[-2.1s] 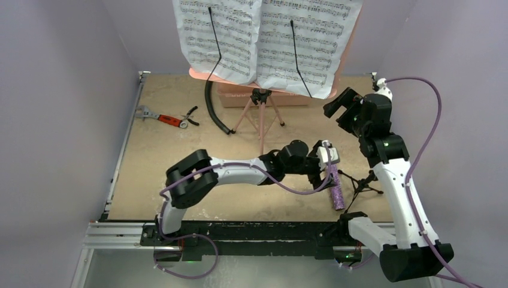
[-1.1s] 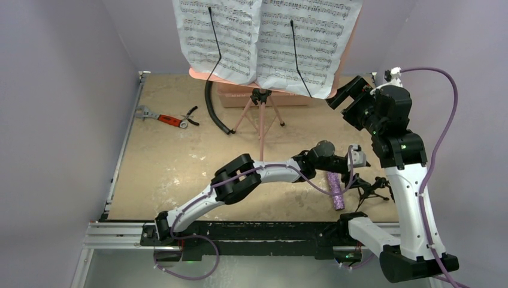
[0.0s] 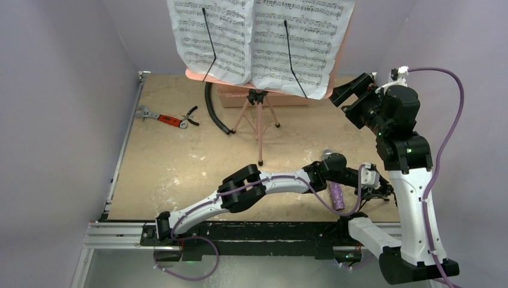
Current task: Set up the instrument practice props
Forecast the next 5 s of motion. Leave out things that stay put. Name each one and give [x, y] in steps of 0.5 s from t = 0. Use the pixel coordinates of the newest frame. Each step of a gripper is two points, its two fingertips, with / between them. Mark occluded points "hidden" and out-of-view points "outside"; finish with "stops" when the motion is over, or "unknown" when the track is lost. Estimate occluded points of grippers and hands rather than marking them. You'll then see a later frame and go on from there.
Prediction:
black tripod microphone stand: [376, 192] [378, 191] [378, 186] [374, 173] [357, 165] [319, 174] [281, 184] [274, 185] [272, 183] [266, 180] [262, 179]
purple glitter microphone: [333, 180] [333, 180] [331, 180] [325, 181] [322, 181] [322, 181] [322, 181] [322, 181] [319, 178] [319, 162] [325, 144]
robot's left gripper: [390, 188]/[388, 197] [385, 184]/[385, 192] [380, 176]/[380, 185] [380, 159]/[381, 168] [341, 145]/[343, 155] [284, 155]/[287, 164] [265, 175]/[268, 183] [267, 175]/[271, 182] [265, 175]/[269, 183] [258, 170]/[266, 185] [254, 161]/[265, 180]
robot's right gripper: [330, 89]/[344, 105] [333, 89]/[346, 105] [348, 77]/[364, 97] [363, 76]/[384, 96] [362, 85]/[384, 103] [335, 131]/[356, 142] [320, 150]/[339, 157] [310, 163]/[326, 166] [309, 160]/[317, 162] [315, 139]/[323, 140] [330, 121]/[339, 122]

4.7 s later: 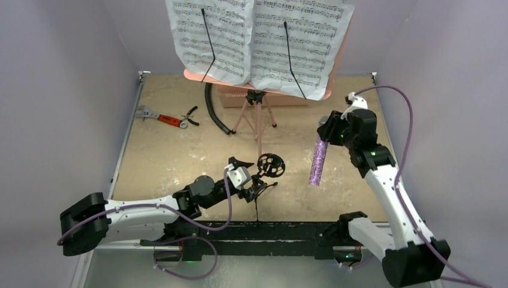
purple glitter microphone: [321, 151] [328, 139] [327, 136] [325, 133] [320, 137] [316, 141] [314, 138] [312, 134] [312, 131] [310, 132] [302, 142]
robot's left gripper: [256, 165]/[267, 183] [255, 153]/[268, 172] [246, 134]/[257, 138] [248, 150]/[250, 150] [265, 149]/[267, 149] [275, 153]/[276, 154] [279, 142]/[288, 150] [290, 128]/[301, 153] [314, 128]/[320, 145] [317, 130]/[321, 140] [307, 142]/[310, 151]
robot's right gripper: [320, 129]/[329, 130] [331, 118]/[340, 118] [328, 114]/[337, 112] [329, 115]/[338, 112] [323, 118]/[331, 115] [317, 130]/[325, 123] [315, 131]/[323, 123] [313, 128]/[320, 119] [313, 126]/[320, 116] [312, 126]/[319, 116] [317, 122]/[340, 97]

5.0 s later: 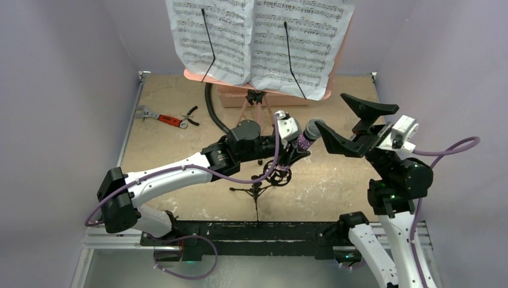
purple glitter microphone: [302, 143] [300, 146] [299, 147] [298, 148] [297, 149] [296, 149] [294, 151] [292, 154] [289, 158] stops
robot's left gripper: [306, 143]/[310, 152] [306, 147]/[310, 156] [304, 145]/[308, 154] [304, 144]/[307, 154] [303, 146]/[307, 155] [302, 148]/[306, 157] [297, 149]/[302, 158] [293, 155]/[298, 163] [290, 159]/[295, 167] [294, 150]/[303, 163] [300, 144]/[306, 152]

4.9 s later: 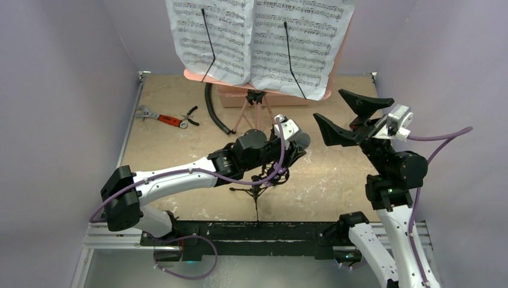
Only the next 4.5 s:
robot's left gripper: [300, 144]/[305, 151] [293, 151]/[299, 159] [292, 146]/[302, 160] [289, 123]/[306, 143] [262, 102]/[282, 112] [232, 106]/[252, 110] [201, 133]/[221, 134] [180, 139]/[200, 138] [173, 142]/[194, 142] [177, 139]/[198, 141]
robot's right gripper: [317, 112]/[341, 90] [316, 111]/[339, 89] [316, 111]/[339, 90] [316, 112]/[339, 92] [320, 114]/[344, 98] [319, 119]/[340, 113] [318, 127]/[338, 128] [319, 139]/[341, 141] [319, 143]/[341, 143] [319, 135]/[342, 134]

